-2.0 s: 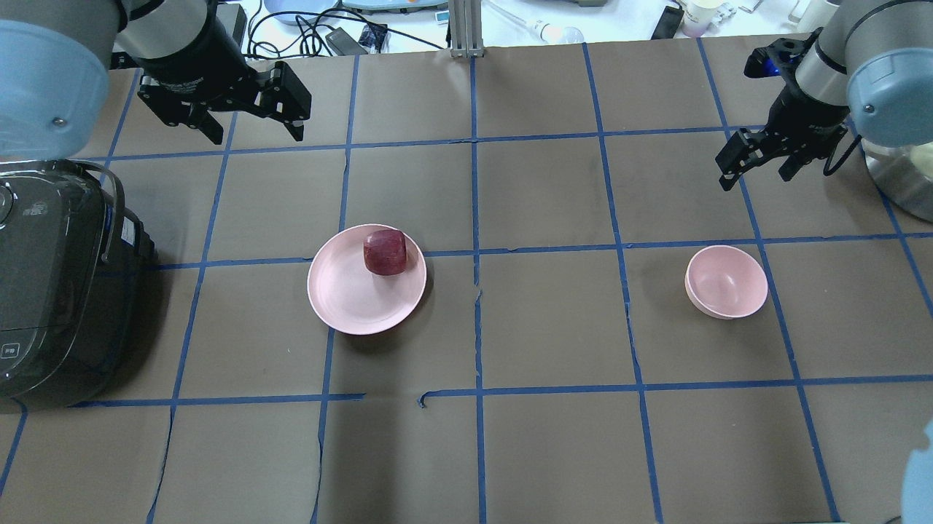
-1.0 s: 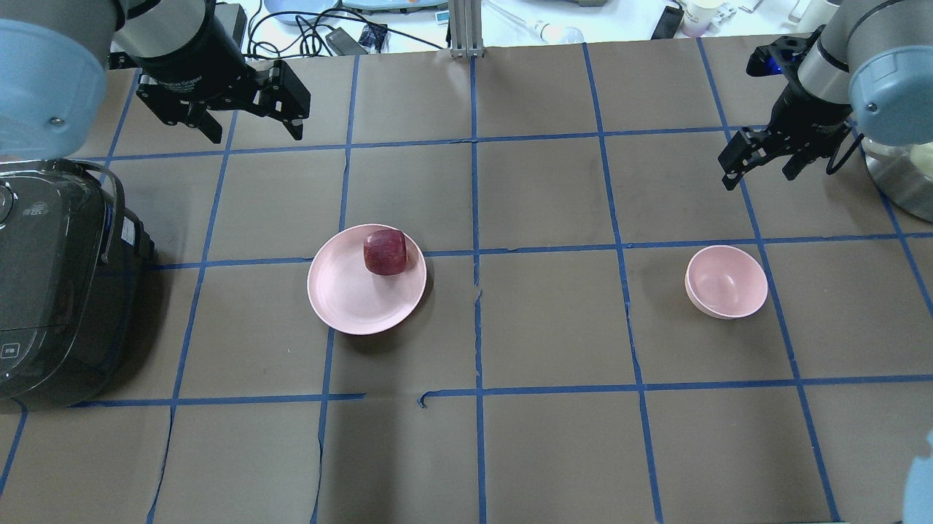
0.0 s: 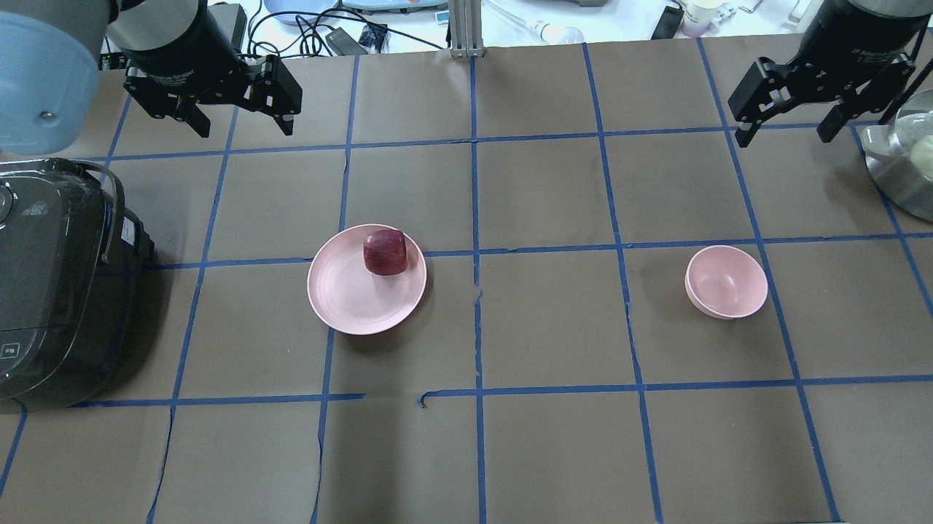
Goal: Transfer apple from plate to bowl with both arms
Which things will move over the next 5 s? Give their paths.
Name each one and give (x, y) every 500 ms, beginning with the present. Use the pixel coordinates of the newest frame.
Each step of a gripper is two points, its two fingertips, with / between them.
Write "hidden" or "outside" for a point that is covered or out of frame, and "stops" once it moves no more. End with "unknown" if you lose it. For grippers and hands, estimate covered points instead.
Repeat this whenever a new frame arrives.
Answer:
small pink bowl: (726, 282) (726, 282) (726, 282) (726, 282) (726, 282) (726, 282) (726, 282) (726, 282) (721, 278) (702, 263) (623, 253)
robot's left gripper: (213, 132)/(288, 129) (224, 139)/(300, 133) (238, 142)/(312, 136) (267, 155)/(335, 148) (322, 187)/(380, 179) (356, 227)/(409, 219) (363, 239)/(414, 233) (364, 251)/(414, 245) (368, 250)/(410, 245) (366, 248)/(406, 243) (358, 240)/(398, 235)
robot's right gripper: (742, 142)/(819, 137) (694, 150)/(771, 148) (669, 154)/(745, 153) (674, 162)/(752, 161) (739, 161)/(811, 160) (783, 203)/(842, 197) (755, 256)/(806, 250) (742, 272)/(789, 266) (751, 278)/(767, 276) (750, 270)/(752, 270) (653, 255)/(655, 255)

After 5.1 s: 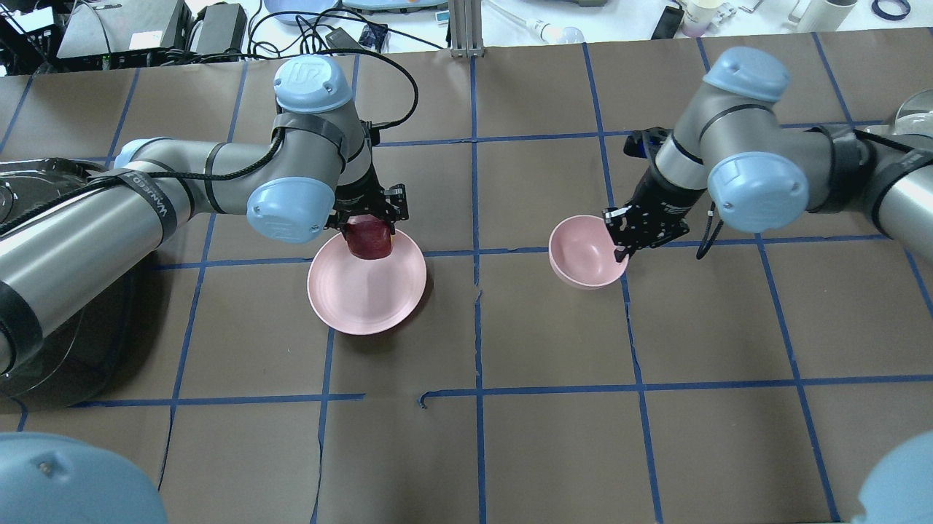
red apple: (369, 237) (361, 230) (365, 229) (388, 229) (451, 233) (522, 263) (557, 278) (567, 273) (557, 279) (546, 286) (554, 294)
small pink bowl: (588, 252) (553, 262) (552, 271) (553, 277) (553, 277) (553, 277) (554, 277) (554, 277) (548, 277) (544, 279) (557, 290)
robot's left gripper: (351, 236)/(392, 231) (344, 229)/(385, 224) (347, 227)/(388, 222) (364, 229)/(406, 222) (431, 231)/(474, 220) (506, 264)/(551, 251) (536, 281)/(580, 267) (545, 273)/(586, 260) (540, 268)/(582, 256) (529, 263)/(580, 249) (506, 238)/(561, 223)
robot's right gripper: (621, 258)/(623, 258) (583, 267)/(585, 267) (584, 278)/(588, 278) (581, 267)/(618, 270) (649, 187)/(711, 195) (709, 154)/(778, 154) (717, 151)/(785, 149) stops

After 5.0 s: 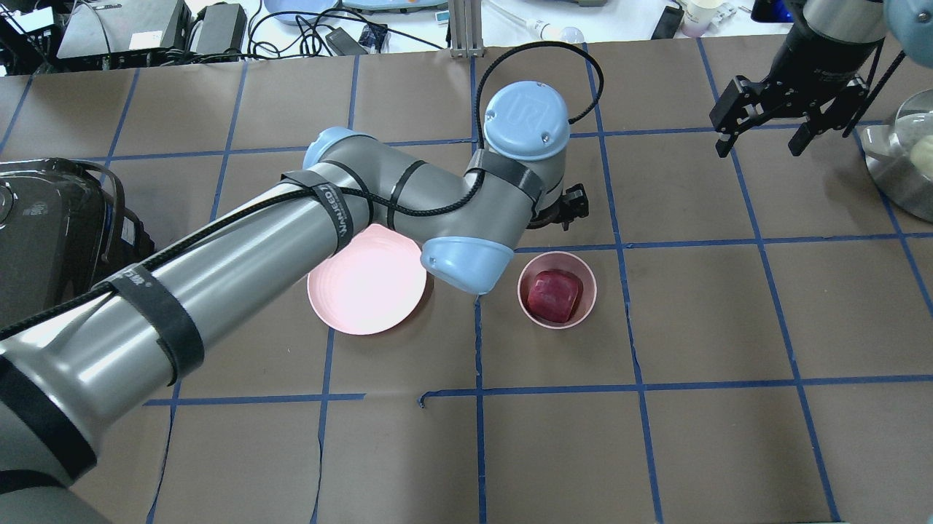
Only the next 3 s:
red apple: (554, 294) (560, 276) stops
robot's left gripper: (506, 238)/(561, 223) (435, 201)/(494, 189) (321, 169)/(385, 164) (223, 156)/(294, 153) (188, 134)/(264, 131) (179, 129)/(257, 127) (179, 129)/(259, 128)
robot's right gripper: (722, 153)/(790, 152) (723, 153)/(790, 152) (723, 154)/(790, 153) (722, 154)/(790, 153) (722, 154)/(790, 153) (725, 143)/(794, 142) (701, 125)/(778, 122)

